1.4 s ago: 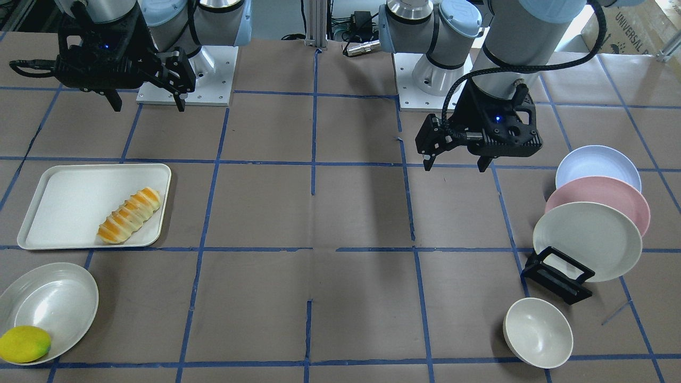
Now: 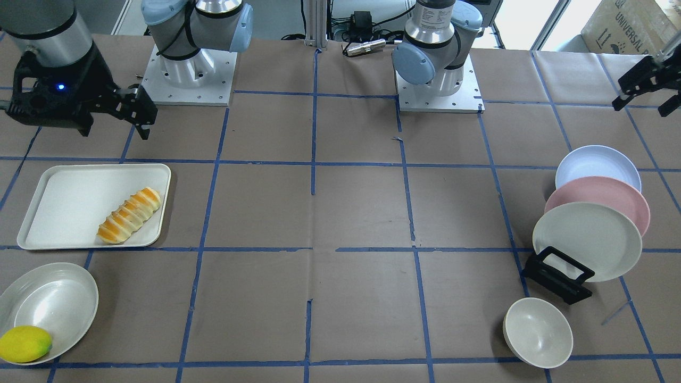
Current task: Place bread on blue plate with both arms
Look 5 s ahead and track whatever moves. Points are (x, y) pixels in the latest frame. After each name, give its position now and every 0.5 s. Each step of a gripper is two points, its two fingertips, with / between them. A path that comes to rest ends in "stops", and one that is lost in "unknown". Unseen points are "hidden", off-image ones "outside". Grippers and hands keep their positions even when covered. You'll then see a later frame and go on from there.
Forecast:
striped bread loaf: (130, 215) (130, 215) (130, 215) (130, 215) (130, 215) (130, 215) (131, 215) (132, 216) (127, 202) (117, 179) (135, 151)
blue plate: (598, 180) (598, 180) (598, 180) (598, 180) (598, 180) (598, 180) (598, 179) (598, 179) (608, 169) (625, 151) (597, 140)
robot's left gripper: (660, 113)/(619, 108) outside/(652, 122) (667, 169)/(639, 162) (651, 196)/(624, 188) (646, 209)/(619, 201) (641, 211)/(615, 202) (638, 209)/(614, 201) (628, 206)/(615, 202) (635, 199)/(631, 198) (663, 167)/(661, 167) (664, 117)/(662, 116)
robot's right gripper: (145, 139)/(91, 135) (140, 183)/(95, 176) (145, 197)/(108, 184) (135, 217)/(100, 204) (134, 225)/(100, 212) (140, 227)/(107, 213) (145, 229)/(115, 216) (138, 227)/(128, 223) (122, 219)/(116, 218) (115, 193)/(108, 193) (147, 141)/(139, 142)

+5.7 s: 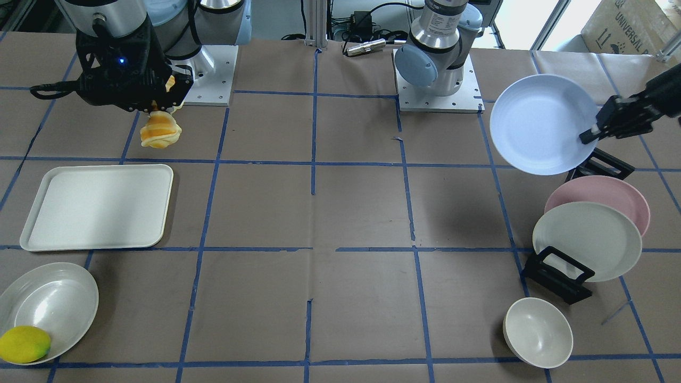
striped bread loaf: (167, 111) (173, 121) (179, 132) (191, 143) (236, 157) (270, 180) (303, 203) (319, 217) (329, 228) (335, 234) (336, 235)
blue plate: (545, 124) (470, 156) (395, 188) (330, 217) (323, 229) (325, 231) stops
robot's left gripper: (561, 157)/(559, 156) (466, 210)/(464, 209) (386, 224)/(383, 224) (370, 219)/(368, 219) (385, 221)/(365, 221) (423, 228)/(391, 222) (483, 217)/(446, 211) (542, 171)/(496, 165) (515, 153)/(468, 154) (488, 164)/(443, 164) (486, 165)/(441, 165)
robot's right gripper: (169, 123)/(162, 124) (175, 131)/(169, 132) (180, 146)/(174, 146) (191, 155)/(185, 155) (239, 170)/(233, 169) (278, 185)/(273, 185) (305, 207)/(300, 207) (322, 229)/(317, 228) (326, 232)/(317, 232) (343, 230)/(306, 229) (334, 229)/(294, 229)

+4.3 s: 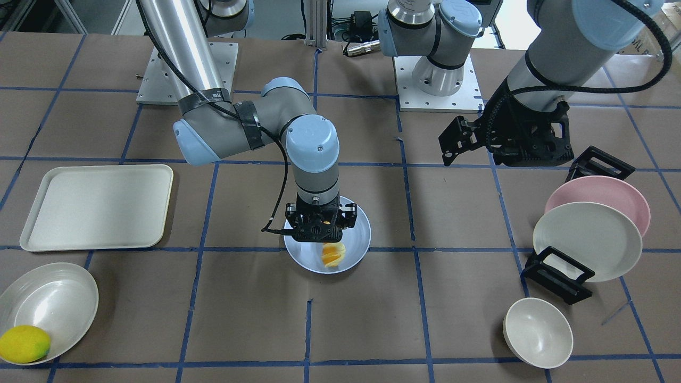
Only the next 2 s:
robot's right gripper: (336, 231)/(312, 231) (341, 230)/(303, 229) (303, 223)/(258, 222) (222, 157)/(172, 150) (204, 108)/(151, 103)

